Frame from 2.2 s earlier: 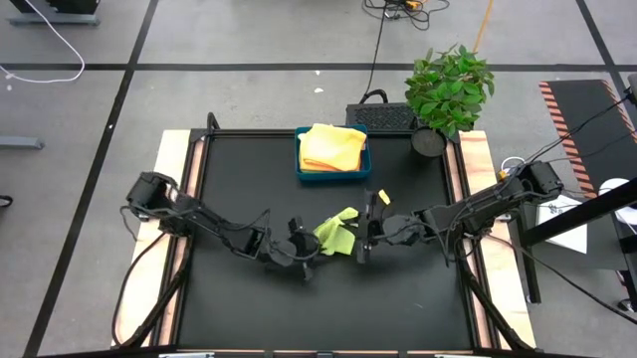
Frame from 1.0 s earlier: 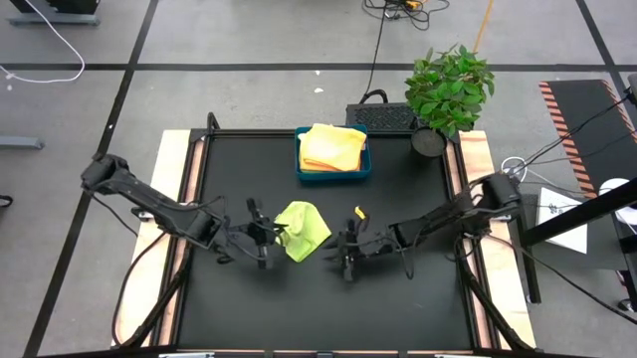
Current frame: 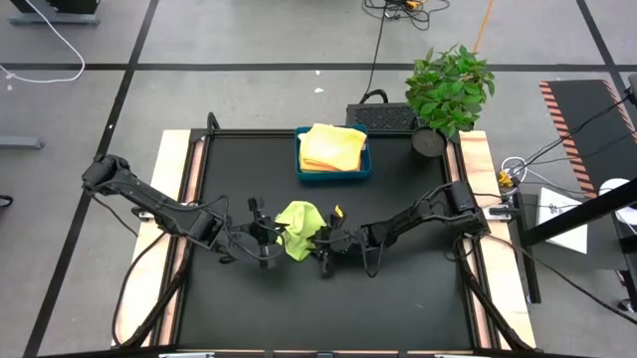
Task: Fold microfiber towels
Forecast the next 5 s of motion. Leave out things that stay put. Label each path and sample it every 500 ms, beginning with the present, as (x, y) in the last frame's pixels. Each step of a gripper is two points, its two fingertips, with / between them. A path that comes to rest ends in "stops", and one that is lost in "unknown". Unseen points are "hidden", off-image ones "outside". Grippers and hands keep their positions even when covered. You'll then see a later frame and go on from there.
lime green microfiber towel: (300, 229) (300, 229) (299, 231) (298, 233) (301, 237) (304, 241) (307, 242) (307, 238) (307, 233) (306, 240) (305, 244)
left gripper: (290, 225)/(284, 239) (290, 225)/(284, 239) (290, 226)/(285, 235) (290, 227)/(286, 231) (277, 230)/(275, 233) (262, 233)/(261, 237) (256, 230)/(256, 233) (262, 216)/(262, 219) (269, 202)/(269, 205) (267, 209)/(267, 212) (264, 233)/(263, 236)
right gripper: (307, 239)/(307, 250) (308, 241)/(307, 249) (305, 244)/(305, 250) (303, 247)/(303, 251) (319, 243)/(319, 247) (339, 238)/(339, 241) (352, 230)/(352, 233) (353, 218)/(353, 221) (355, 207)/(355, 210) (352, 222)/(352, 225) (346, 245)/(346, 249)

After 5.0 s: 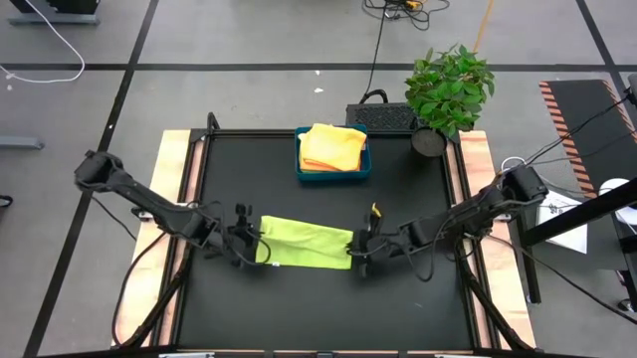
left gripper: (264, 233)/(263, 236) (267, 217)/(266, 220) (268, 204)/(267, 207) (269, 203)/(268, 206) (268, 224)/(267, 227) (264, 247)/(263, 250) (263, 251)/(261, 260) (266, 244)/(265, 256) (268, 242)/(267, 253) (272, 259)/(271, 266) (276, 272)/(276, 279)
right gripper: (346, 245)/(346, 249) (349, 217)/(349, 220) (352, 202)/(352, 205) (352, 202)/(352, 205) (349, 225)/(349, 228) (349, 248)/(349, 251) (349, 251)/(349, 258) (347, 245)/(346, 255) (341, 248)/(340, 257) (337, 239)/(336, 248) (336, 221)/(334, 232)

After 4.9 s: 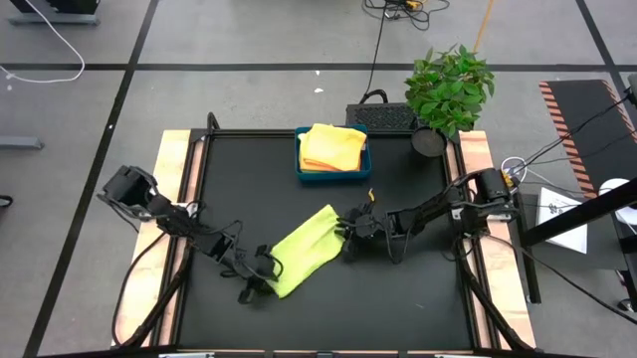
left gripper: (278, 276)/(276, 279) (271, 255)/(276, 277) (261, 261)/(263, 266) (265, 261)/(265, 266) (269, 262)/(267, 266) (270, 267)/(267, 272) (270, 270)/(267, 275) (269, 266)/(266, 271) (271, 265)/(268, 271) (271, 265)/(268, 272) (274, 268)/(270, 278)
right gripper: (336, 220)/(334, 232) (333, 224)/(331, 232) (333, 228)/(331, 236) (333, 232)/(332, 240) (333, 237)/(332, 245) (332, 238)/(331, 246) (330, 241)/(329, 249) (328, 249)/(328, 257) (314, 269)/(320, 279) (298, 280)/(303, 295) (302, 279)/(308, 296)

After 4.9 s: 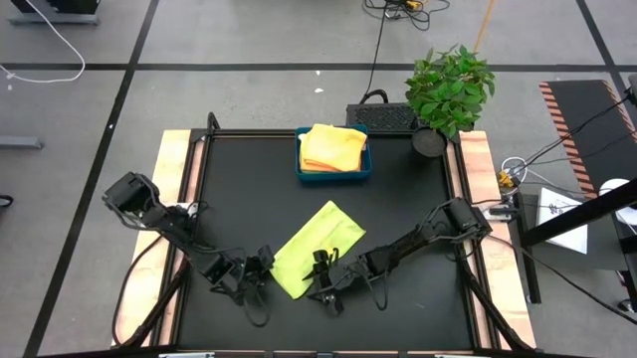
lime green microfiber towel: (316, 250) (313, 253) (318, 253) (320, 250) (320, 246) (320, 243) (322, 246) (319, 266) (319, 269) (322, 257) (319, 245)
left gripper: (274, 266)/(270, 276) (275, 274)/(273, 283) (290, 276)/(288, 282) (296, 265)/(294, 269) (297, 252)/(295, 255) (296, 247)/(294, 250) (294, 257)/(292, 260) (291, 284)/(289, 287) (292, 275)/(290, 278) (295, 254)/(293, 257) (292, 240)/(291, 243)
right gripper: (302, 279)/(307, 296) (304, 275)/(312, 293) (302, 276)/(303, 293) (305, 271)/(304, 289) (310, 262)/(306, 279) (316, 269)/(313, 278) (320, 278)/(318, 283) (325, 296)/(323, 301) (332, 291)/(330, 296) (336, 268)/(335, 272) (339, 251)/(338, 255)

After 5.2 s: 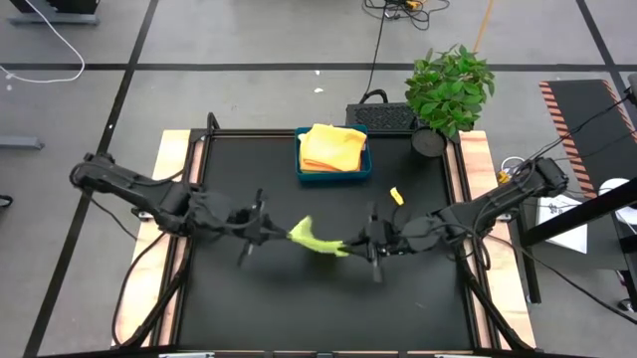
lime green microfiber towel: (316, 240) (323, 249) (331, 259) (331, 248) (332, 243) (332, 244) (335, 237) (333, 244) stops
left gripper: (290, 234)/(289, 237) (301, 229)/(299, 232) (312, 225)/(310, 228) (313, 213)/(311, 216) (312, 222)/(310, 225) (313, 230)/(311, 233) (317, 206)/(316, 209) (315, 235)/(313, 238) (309, 258)/(307, 261) (308, 244)/(303, 242) (308, 230)/(300, 224)
right gripper: (340, 246)/(338, 250) (346, 235)/(344, 239) (351, 225)/(349, 229) (351, 217)/(349, 220) (348, 224)/(347, 227) (347, 226)/(346, 230) (352, 197)/(351, 200) (352, 227)/(350, 230) (347, 254)/(345, 258) (348, 243)/(345, 250) (349, 233)/(345, 242)

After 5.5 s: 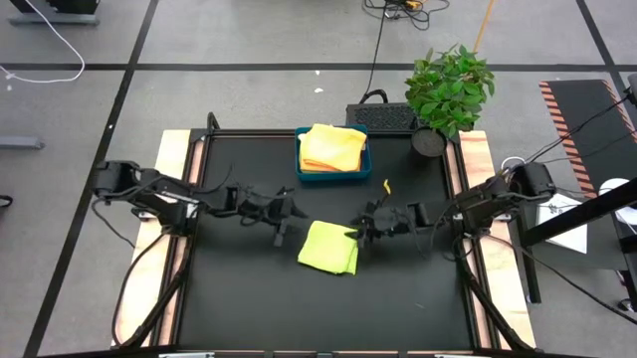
lime green microfiber towel: (330, 248) (330, 248) (330, 248) (330, 251) (330, 246) (330, 239) (329, 231) (327, 224) (326, 212) (325, 194) (324, 176)
left gripper: (308, 217)/(297, 206) (309, 205)/(300, 210) (313, 204)/(303, 215) (318, 205)/(301, 213) (321, 206)/(306, 217) (324, 208)/(314, 222) (326, 208)/(320, 223) (324, 197)/(320, 210) (322, 186)/(319, 195) (319, 174)/(315, 177) (317, 162)/(310, 159)
right gripper: (349, 223)/(344, 235) (346, 212)/(343, 223) (340, 220)/(339, 231) (345, 227)/(342, 237) (344, 225)/(340, 232) (341, 221)/(337, 226) (338, 217)/(334, 220) (339, 210)/(334, 215) (339, 199)/(334, 204) (337, 179)/(334, 183) (336, 159)/(334, 163)

